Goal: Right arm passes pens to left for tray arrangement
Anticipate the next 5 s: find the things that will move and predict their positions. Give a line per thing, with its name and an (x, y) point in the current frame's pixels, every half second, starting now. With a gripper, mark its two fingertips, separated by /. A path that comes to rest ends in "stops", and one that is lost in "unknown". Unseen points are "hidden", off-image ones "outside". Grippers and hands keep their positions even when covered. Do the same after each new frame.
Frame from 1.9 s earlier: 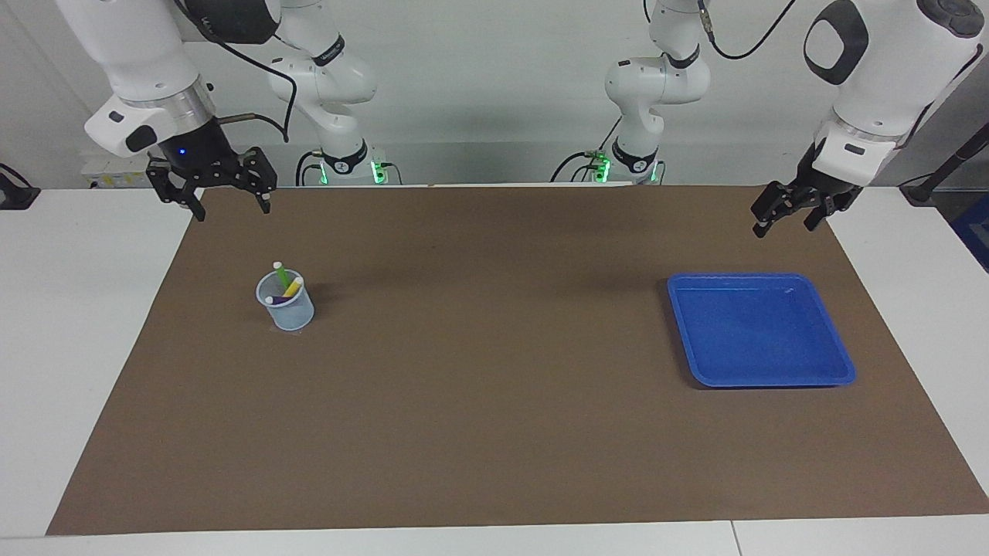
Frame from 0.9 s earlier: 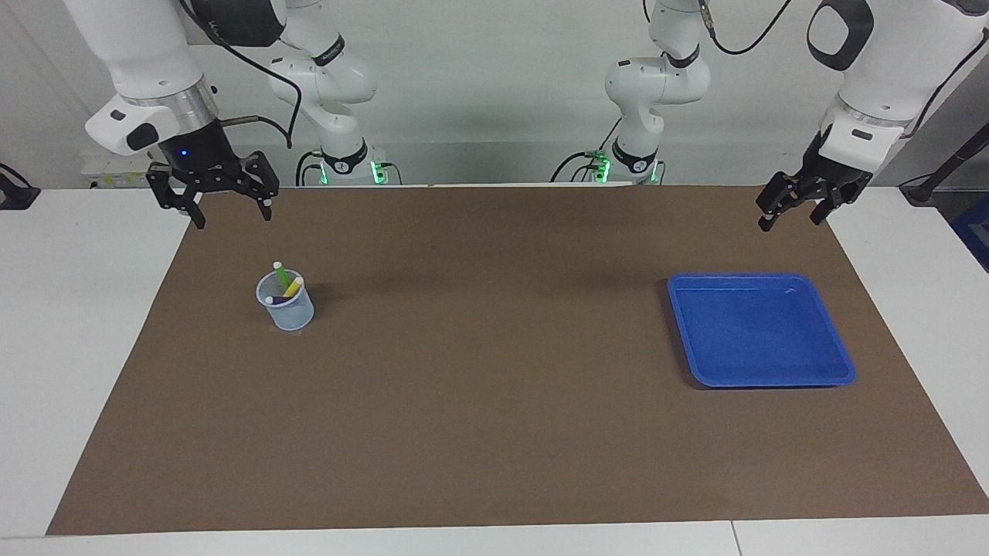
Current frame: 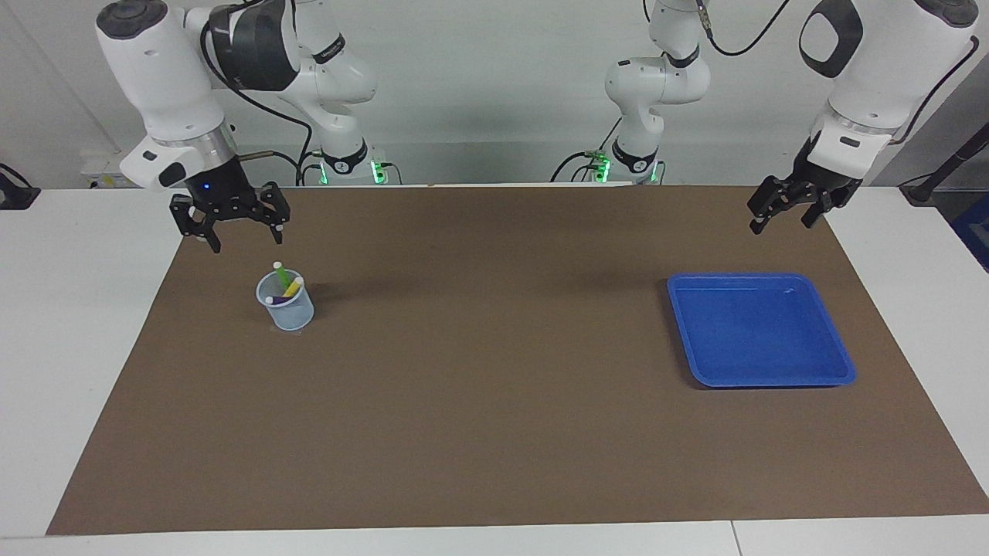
green pen: (289, 292) (289, 292) (289, 292) (289, 292) (289, 292) (289, 292) (281, 284) (269, 242) (328, 239) (417, 254) (506, 248)
robot's left gripper: (759, 229)/(807, 223) (739, 227)/(785, 222) (718, 223)/(763, 220) (711, 221)/(757, 219) (710, 219)/(756, 217) (698, 217)/(740, 214) (688, 224)/(722, 219) (678, 231)/(695, 220) (675, 238)/(669, 217) (655, 246)/(637, 222) (625, 243)/(606, 220)
robot's right gripper: (219, 248)/(276, 240) (245, 267)/(295, 259) (258, 266)/(303, 257) (266, 272)/(304, 260) (261, 276)/(293, 265) (273, 274)/(285, 270) (267, 270)/(275, 267) (242, 224)/(252, 221) (318, 222)/(327, 220) (403, 240)/(410, 239) (487, 233)/(493, 232)

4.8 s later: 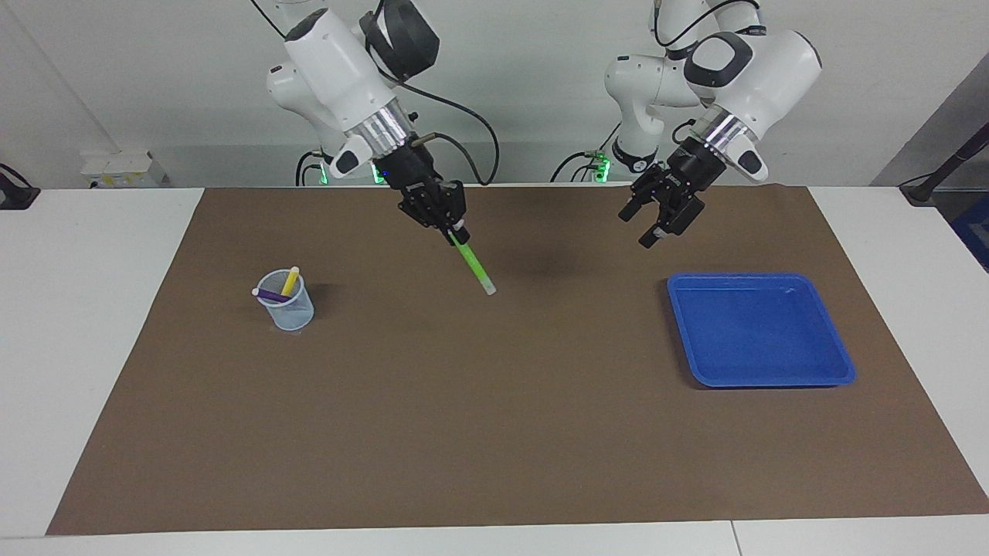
green pen: (473, 264) (540, 232) (564, 221) (563, 222) (562, 222) (559, 220) (558, 219) (561, 218) (581, 219) (638, 217) (698, 223)
robot's left gripper: (647, 244)/(626, 220) (595, 239)/(581, 216) (586, 238)/(571, 214) (570, 237)/(555, 217) (565, 237)/(558, 228) (563, 236)/(560, 231) (557, 234)/(554, 229) (567, 235)/(565, 230) (601, 230)/(604, 227) (658, 231)/(665, 229) (704, 238)/(712, 237)
robot's right gripper: (451, 245)/(457, 244) (533, 210)/(540, 208) (547, 203)/(553, 201) (546, 204)/(552, 202) (546, 204)/(552, 202) (545, 205)/(551, 203) (532, 208)/(555, 201) (474, 230)/(510, 222) (394, 243)/(440, 230) (308, 262)/(353, 240) (256, 290)/(296, 263)

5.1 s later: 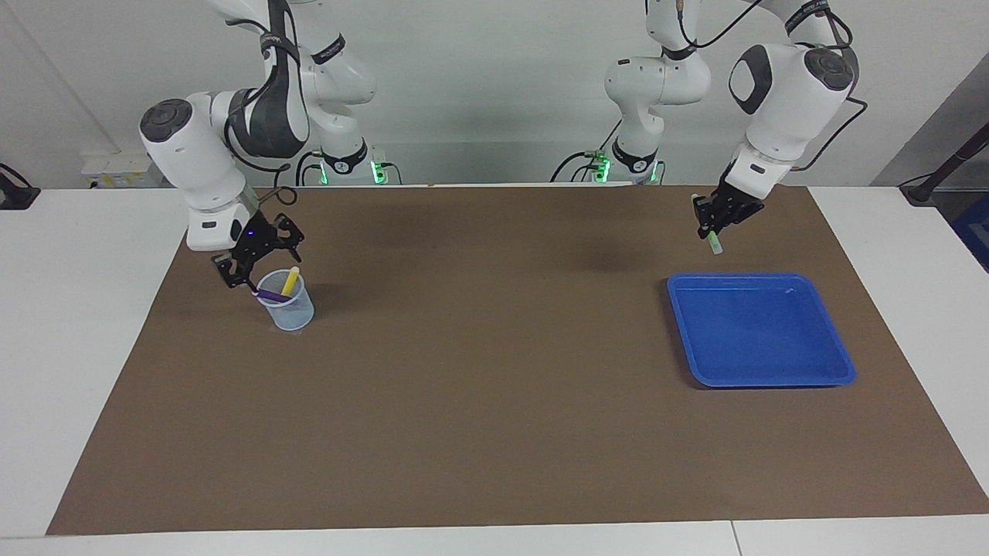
green pen: (708, 224) (715, 264) (714, 288) (714, 314) (711, 327) stops
purple pen: (280, 300) (280, 298) (280, 297) (280, 297) (280, 298) (280, 300) (274, 289) (273, 262) (358, 257) (464, 258) (527, 254)
robot's left gripper: (706, 241)/(714, 241) (712, 275)/(720, 274) (711, 300)/(719, 299) (710, 326)/(718, 325) (707, 341)/(715, 340) (703, 343)/(716, 342) (692, 343)/(720, 340) (696, 337)/(725, 334) (704, 318)/(743, 313) (690, 305)/(716, 288) (644, 293)/(656, 265)
robot's right gripper: (256, 292)/(295, 265) (258, 295)/(287, 276) (253, 296)/(281, 278) (253, 297)/(278, 281) (258, 293)/(268, 287) (259, 291)/(268, 285) (251, 277)/(259, 272) (271, 240)/(281, 234) (374, 240)/(383, 236) (462, 236)/(471, 233) (520, 235)/(529, 232)

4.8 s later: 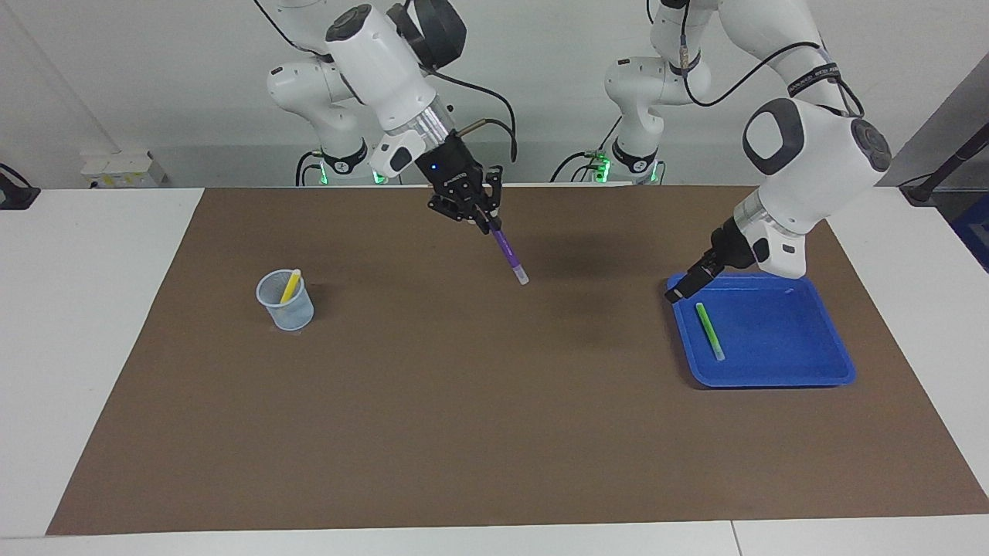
purple pen: (508, 252) (555, 258) (569, 259) (569, 259) (569, 259) (570, 258) (569, 259) (569, 254) (567, 252) (570, 250) (585, 250)
robot's left gripper: (665, 298)/(684, 274) (632, 292)/(635, 259) (593, 296)/(590, 263) (578, 289)/(575, 259) (567, 274)/(566, 250) (567, 266)/(567, 251) (567, 269)/(567, 247) (565, 262)/(565, 255) (565, 262)/(565, 255) (568, 261)/(568, 254) (593, 256)/(596, 252)
robot's right gripper: (495, 232)/(504, 229) (546, 243)/(555, 241) (553, 240)/(561, 238) (553, 240)/(561, 238) (553, 240)/(561, 238) (553, 240)/(561, 238) (552, 241)/(560, 238) (551, 242)/(559, 240) (551, 242)/(559, 240) (513, 256)/(543, 248) (435, 257)/(471, 241)

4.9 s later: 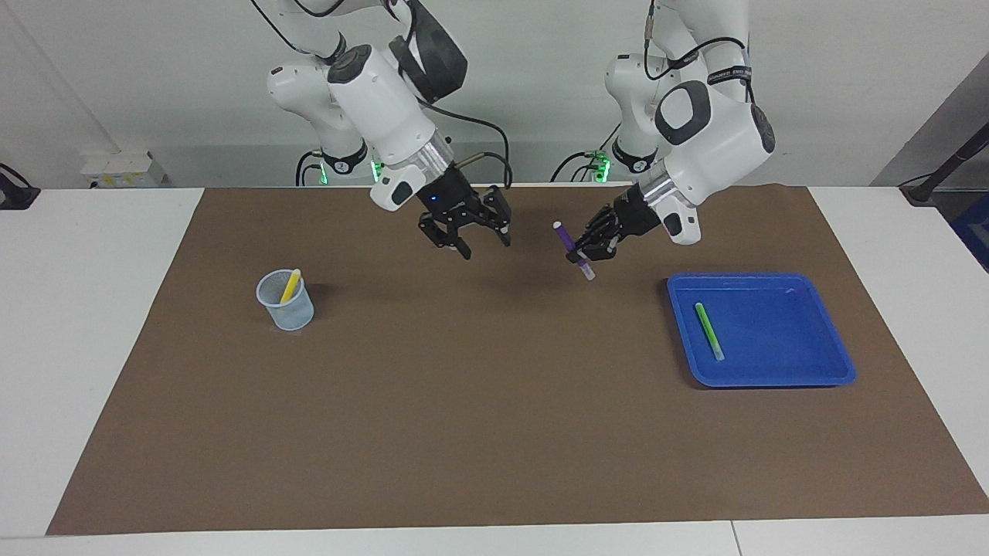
purple pen: (573, 250) (619, 251) (680, 255) (743, 260) (768, 284) (759, 311) (753, 327) (749, 332) stops
yellow pen: (286, 295) (286, 295) (286, 295) (286, 295) (286, 295) (286, 295) (286, 295) (286, 295) (288, 295) (285, 291) (290, 255)
robot's left gripper: (578, 258)/(580, 253) (629, 258)/(635, 256) (706, 262)/(715, 262) (753, 260)/(761, 260) (761, 288)/(770, 287) (752, 316)/(760, 315) (747, 331)/(755, 331) (739, 337)/(755, 337) (731, 336)/(762, 335) (736, 315)/(775, 313) (726, 285)/(765, 276)
robot's right gripper: (454, 256)/(490, 242) (378, 264)/(423, 244) (314, 270)/(362, 253) (278, 271)/(325, 265) (287, 260)/(326, 271) (279, 264)/(309, 280) (292, 269)/(308, 278) (295, 271)/(305, 277) (294, 272)/(303, 276) (292, 270)/(299, 273) (274, 229)/(283, 232)

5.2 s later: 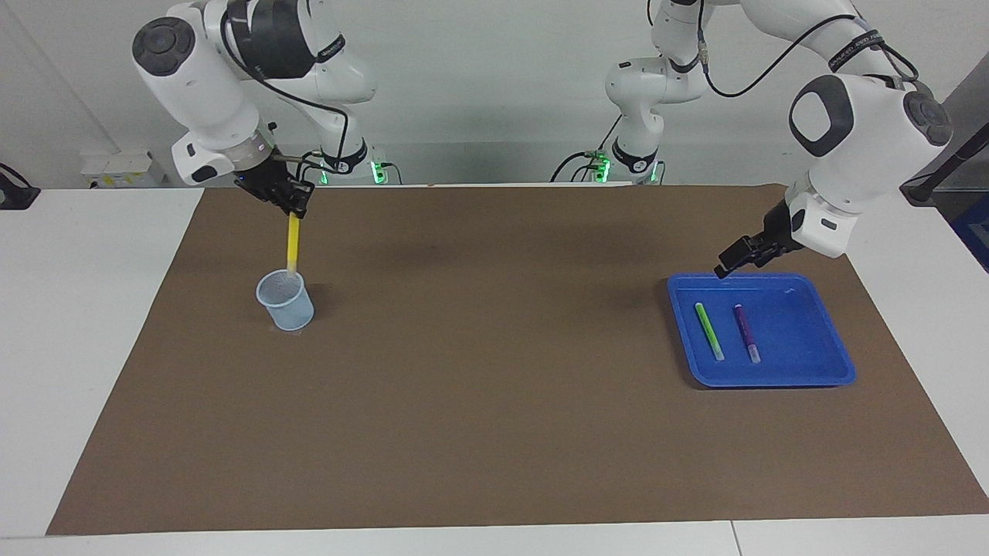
yellow pen: (292, 241) (383, 225) (464, 218) (544, 191) (580, 169) (582, 173) stops
robot's left gripper: (722, 276)/(758, 266) (678, 259)/(697, 237) (641, 246)/(647, 218) (622, 234)/(623, 206) (601, 222)/(603, 195) (595, 189)/(601, 164) (588, 189)/(595, 164) (572, 192)/(578, 170) (570, 188)/(574, 177) stops
robot's right gripper: (287, 215)/(296, 217) (376, 190)/(385, 190) (472, 187)/(480, 186) (542, 160)/(550, 156) (570, 139)/(578, 135) (571, 150)/(579, 145) stops

